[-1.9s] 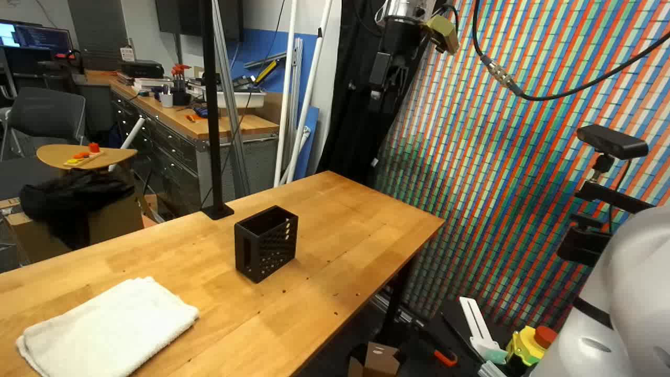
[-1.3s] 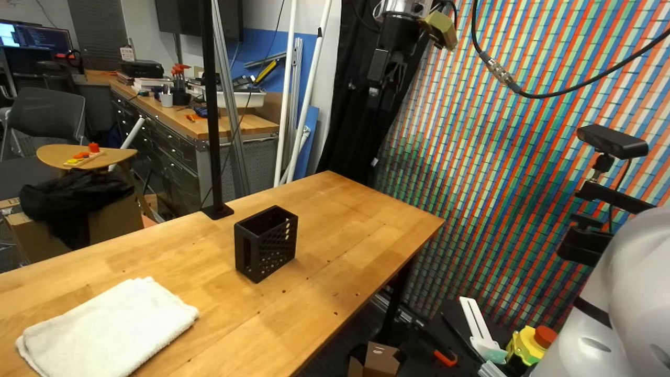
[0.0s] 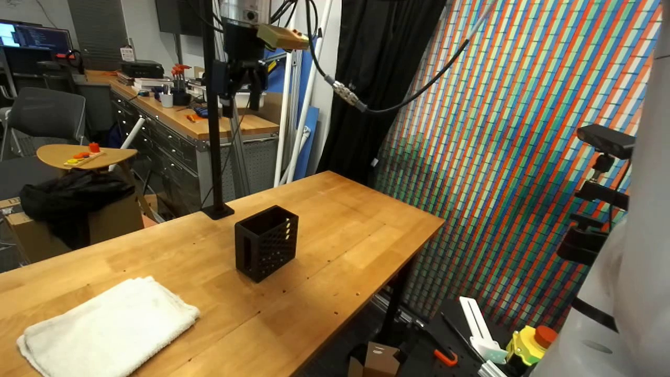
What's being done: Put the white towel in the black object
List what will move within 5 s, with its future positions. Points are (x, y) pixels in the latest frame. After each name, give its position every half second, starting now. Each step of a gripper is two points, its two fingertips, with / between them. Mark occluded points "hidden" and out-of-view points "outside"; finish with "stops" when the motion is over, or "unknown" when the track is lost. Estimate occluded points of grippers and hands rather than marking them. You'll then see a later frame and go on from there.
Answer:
white towel: (108, 330) (108, 330) (108, 330) (108, 330) (108, 330) (108, 330) (108, 330) (108, 330) (103, 331) (108, 325) (155, 267)
gripper: (255, 110)/(231, 117) (202, 127)/(170, 135) (144, 165)/(99, 180) (124, 207)/(76, 230) (120, 240)/(73, 267) (109, 282)/(54, 315) (107, 309)/(49, 345) (116, 324)/(61, 361) (98, 334)/(61, 356) (92, 330)/(82, 336) (149, 259)/(148, 259)

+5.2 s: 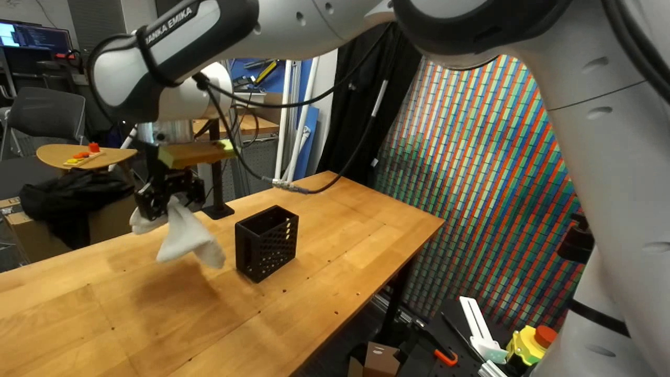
white towel: (180, 231) (241, 174) (271, 185) (273, 206) (270, 222) (271, 226) (267, 230) (261, 230) (265, 227) stops
gripper: (177, 224)/(177, 225) (238, 165)/(236, 165) (266, 178)/(265, 179) (266, 209)/(265, 209) (263, 224)/(262, 225) (267, 228)/(266, 228) (255, 243)/(255, 244) (251, 243)/(249, 244) (275, 216)/(262, 221) (286, 197)/(271, 203) (278, 197)/(274, 199)

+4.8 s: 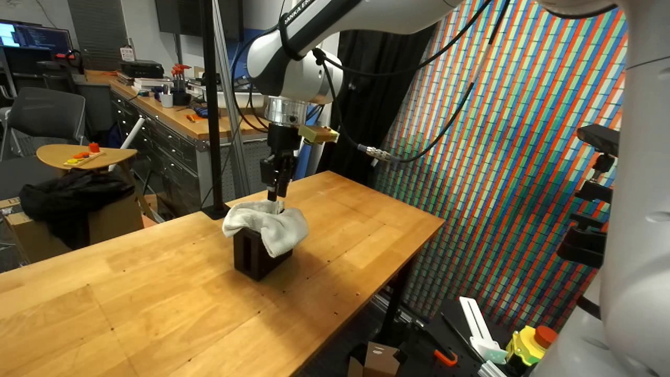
white towel: (268, 225) (268, 225) (268, 226) (270, 224) (272, 222) (265, 216) (270, 214) stops
black perforated basket: (264, 243) (264, 243) (264, 243) (265, 242) (267, 241) (263, 238) (266, 231) stops
gripper: (283, 196)/(273, 200) (271, 200)/(271, 200) (256, 214)/(256, 214) (260, 227)/(260, 227) (266, 230)/(266, 231) (256, 238)/(256, 238) (261, 230)/(261, 230) (279, 201)/(279, 201) (300, 170)/(299, 170) (296, 190)/(295, 191) (284, 209)/(284, 210)

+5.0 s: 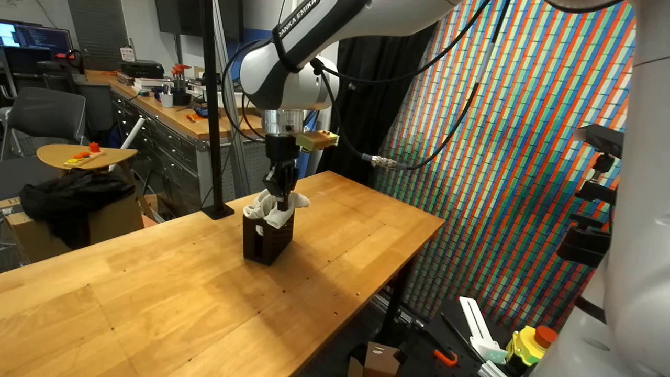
white towel: (273, 212) (274, 212) (275, 212) (276, 212) (276, 212) (275, 210) (274, 209) (272, 211) (267, 221) (259, 229) (251, 234)
black perforated basket: (268, 229) (268, 230) (270, 231) (271, 232) (271, 232) (271, 232) (271, 232) (270, 233) (266, 234) (259, 234) (251, 234)
gripper: (284, 209)/(284, 210) (288, 211)/(288, 211) (300, 209)/(300, 209) (307, 210)/(307, 210) (310, 207)/(310, 207) (301, 198)/(300, 198) (286, 199)/(286, 199) (272, 208)/(272, 208) (267, 217)/(267, 217) (249, 242)/(248, 242) (223, 261)/(223, 261)

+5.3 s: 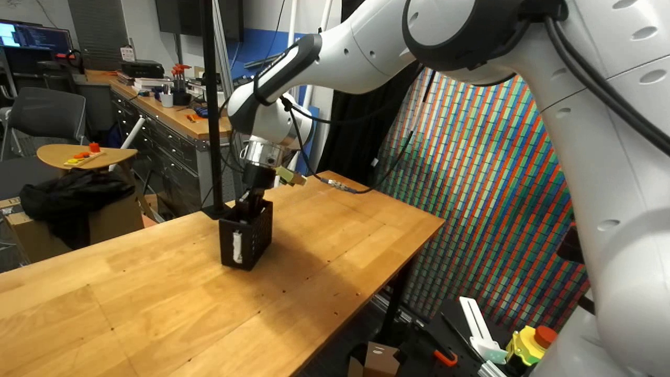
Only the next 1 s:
gripper: (244, 236)/(244, 236) (274, 182)/(272, 183) (288, 168)/(280, 172)

